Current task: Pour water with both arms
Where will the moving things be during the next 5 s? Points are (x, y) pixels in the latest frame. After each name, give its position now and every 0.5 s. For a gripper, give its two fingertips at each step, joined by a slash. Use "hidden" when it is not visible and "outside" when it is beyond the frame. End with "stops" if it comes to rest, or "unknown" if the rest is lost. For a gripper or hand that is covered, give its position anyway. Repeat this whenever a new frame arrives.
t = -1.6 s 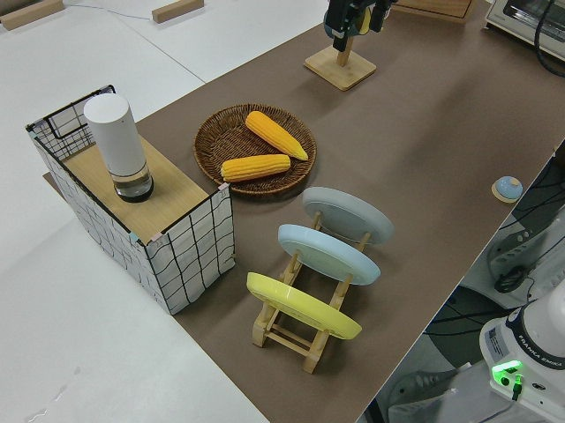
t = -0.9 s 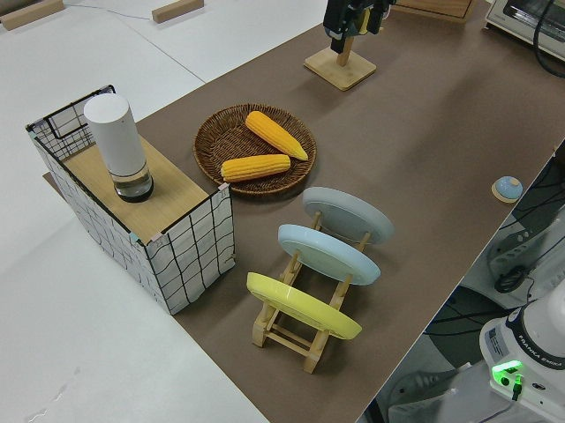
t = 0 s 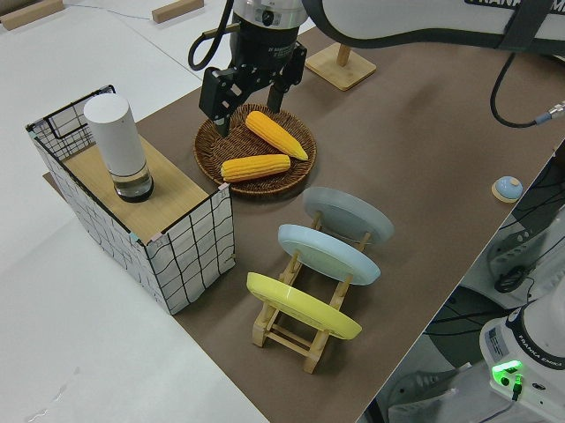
white and clear water bottle: (120, 147) (120, 147) (120, 147) (120, 147) (120, 147) (120, 145) (119, 143) (175, 103) (250, 50) (304, 38) (342, 54)
pink mug: hidden hidden (376, 4) (375, 2) (374, 1) hidden hidden hidden (437, 65) (424, 87) (402, 123)
left gripper: (222, 135)/(274, 111) (164, 160)/(217, 133) (106, 184)/(161, 156) (94, 182)/(149, 151) (89, 176)/(144, 143) (92, 170)/(140, 139) (97, 163)/(136, 136) (156, 118)/(189, 95) (233, 60)/(263, 40) (288, 49)/(316, 30) (329, 70)/(354, 49)
right gripper: outside outside (386, 5)/(397, 6) outside outside outside outside outside (451, 56)/(455, 61) (439, 79)/(442, 83) (418, 116)/(421, 121)

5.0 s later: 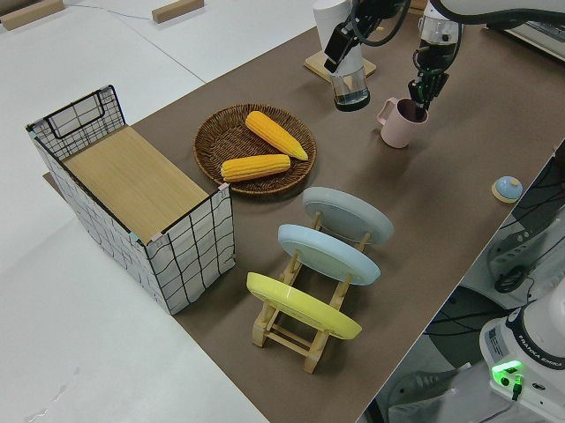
white and clear water bottle: (342, 54) (371, 67) (401, 81) (427, 95) (439, 109) (448, 121) (447, 121) (445, 121) (445, 121) (446, 120) (447, 117)
left gripper: (329, 70)/(354, 49) (359, 82)/(382, 63) (389, 94)/(410, 76) (415, 107)/(435, 89) (427, 119)/(446, 102) (436, 130)/(455, 113) (435, 130)/(454, 113) (433, 130)/(453, 113) (433, 131)/(454, 113) (434, 130)/(455, 113) (436, 127)/(457, 109)

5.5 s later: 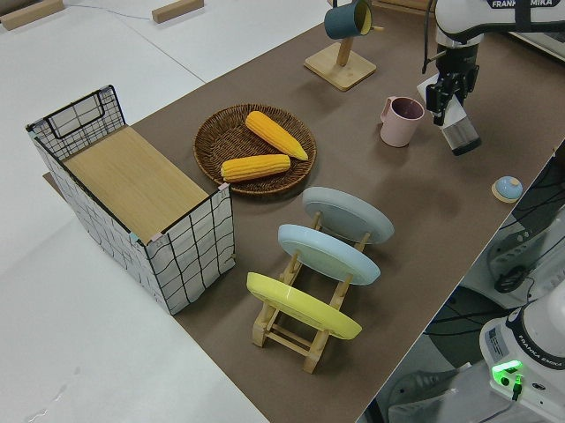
white and clear water bottle: (448, 114) (448, 113) (445, 116) (442, 119) (438, 123) (433, 121) (355, 78) (274, 38) (219, 69) (165, 100) (130, 125)
left gripper: (438, 124)/(458, 106) (438, 124)/(458, 105) (435, 126)/(455, 108) (431, 130)/(451, 112) (427, 133)/(447, 116) (422, 132)/(442, 115) (342, 89)/(366, 71) (258, 47)/(288, 29) (202, 83)/(234, 61) (146, 118)/(181, 94) (110, 145)/(147, 119)

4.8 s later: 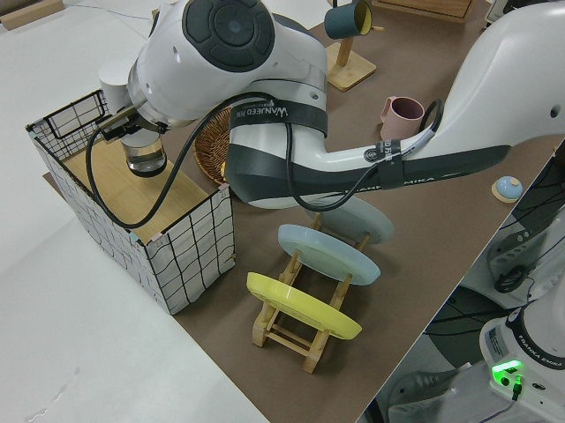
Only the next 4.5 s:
white and clear water bottle: (132, 119) (127, 133) (123, 145) stops
left gripper: (112, 139)/(149, 114) (106, 153)/(144, 128) (100, 166)/(140, 140) (95, 170)/(144, 139) (100, 173)/(152, 142) (108, 176)/(162, 146) (117, 179)/(171, 150) (172, 153)/(226, 121) (238, 111)/(284, 82) (292, 74)/(331, 49)

